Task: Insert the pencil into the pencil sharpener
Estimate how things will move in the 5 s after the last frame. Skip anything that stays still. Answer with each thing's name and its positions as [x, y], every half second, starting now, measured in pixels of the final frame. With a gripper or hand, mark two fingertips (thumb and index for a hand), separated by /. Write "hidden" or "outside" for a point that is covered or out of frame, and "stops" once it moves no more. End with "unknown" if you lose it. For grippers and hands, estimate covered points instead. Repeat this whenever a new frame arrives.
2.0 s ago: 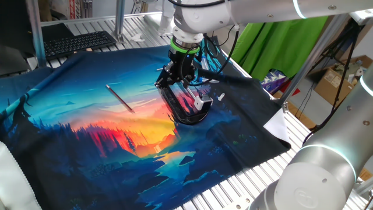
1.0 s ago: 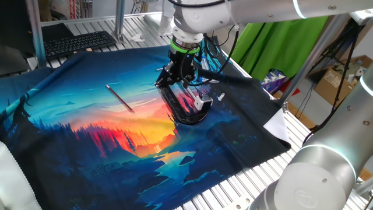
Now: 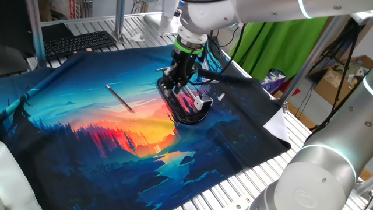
gripper: [166, 95]/[176, 93] [167, 97]/[168, 96] [163, 100]/[163, 100] [157, 101]/[157, 101] [152, 100]/[152, 100] [148, 98]/[148, 98] [144, 98]/[144, 98] stops

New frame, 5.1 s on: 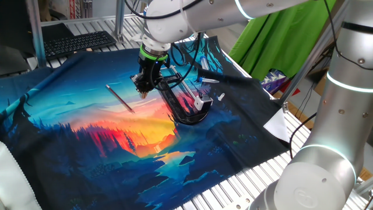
gripper: [142, 98]/[142, 98] [140, 97]/[140, 97] [140, 96]/[140, 96] [140, 96]/[140, 96] [140, 96]/[140, 96] [140, 97]/[140, 97] [138, 99]/[138, 99] [131, 100]/[135, 99] [127, 98]/[131, 97] [122, 97]/[127, 96] [118, 96]/[123, 95]

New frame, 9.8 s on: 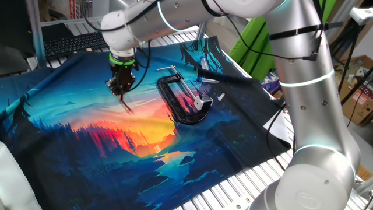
red and black pencil: [120, 99] [124, 97] [129, 97] [134, 98] [138, 99] [142, 100] [144, 100] [142, 100] [134, 97] [130, 96] [129, 101]
gripper: [119, 100]/[120, 99] [122, 98]/[123, 97] [127, 97]/[128, 96] [132, 98]/[133, 97] [136, 98]/[137, 97] [142, 100]/[143, 100] [144, 101]/[145, 101] [143, 101]/[144, 101] [133, 97]/[134, 97] [129, 96]/[130, 96] [129, 96]/[130, 96]

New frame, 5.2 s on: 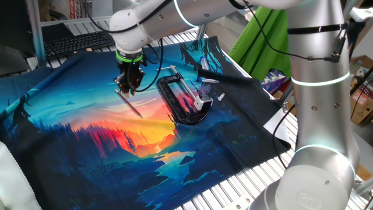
red and black pencil: [129, 104] [129, 104] [129, 104] [121, 94] [109, 83] [112, 86] [119, 96] [123, 98] [126, 101] [128, 103] [128, 103]
human hand: outside outside [103, 65]/[94, 71] [116, 84]/[113, 90] [112, 81]/[110, 88] [115, 82]/[113, 90] [118, 88]/[116, 94] [116, 77]/[114, 83] [114, 66]/[111, 72] [106, 50]/[103, 55] [78, 18]/[75, 25]

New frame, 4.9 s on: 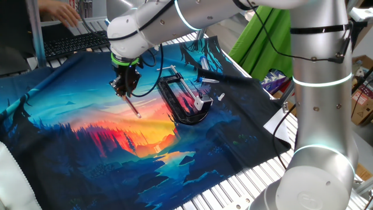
red and black pencil: [128, 103] [128, 103] [128, 103] [128, 103] [128, 103] [129, 103] [129, 102] [133, 101] [136, 98] [140, 97] [146, 98]
human hand: [80, 18]/[77, 25] [68, 20]/[66, 25] [68, 21]/[65, 26] [68, 21]/[65, 26] [68, 21]/[65, 27] [68, 21]/[65, 27] [67, 22]/[65, 28] [67, 25]/[64, 30] stops
gripper: [124, 99]/[128, 97] [125, 99]/[129, 97] [128, 101]/[132, 99] [129, 103]/[133, 102] [128, 105]/[133, 103] [129, 106]/[133, 105] [131, 105]/[132, 105] [132, 102]/[134, 102] [136, 99]/[137, 99] [138, 98]/[140, 98] [145, 99]/[147, 99]

